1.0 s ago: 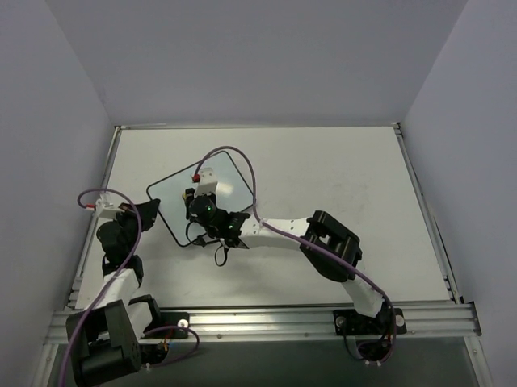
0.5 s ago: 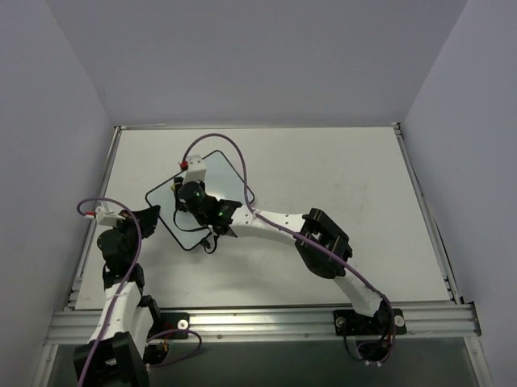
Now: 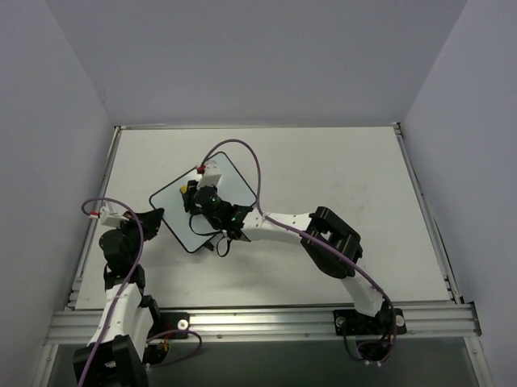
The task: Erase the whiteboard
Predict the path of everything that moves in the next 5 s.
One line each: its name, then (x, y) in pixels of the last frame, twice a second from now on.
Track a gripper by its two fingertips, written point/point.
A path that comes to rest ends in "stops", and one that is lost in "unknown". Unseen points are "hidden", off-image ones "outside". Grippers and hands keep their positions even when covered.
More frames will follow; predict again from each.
yellow eraser: (188, 191) (223, 192) (223, 193) (214, 197) (193, 212) (209, 213) (216, 211) (218, 212) hidden hidden hidden
robot's left gripper: (160, 209)/(160, 209) (162, 209)/(163, 208) (161, 211)/(163, 210) (154, 219)/(159, 213) (155, 220)/(159, 216) (156, 220)/(160, 216) (148, 223)/(159, 211) (126, 225)/(140, 206) (109, 204)/(123, 183) (114, 190)/(130, 170) (117, 190)/(133, 171)
robot's right gripper: (184, 195)/(189, 194) (218, 195)/(223, 196) (217, 198)/(222, 198) (208, 203)/(213, 203) (187, 219)/(193, 218) (206, 217)/(211, 217) (212, 215)/(216, 215) (215, 217)/(220, 216) (251, 190)/(256, 191) (314, 208)/(319, 210) (302, 208)/(325, 217)

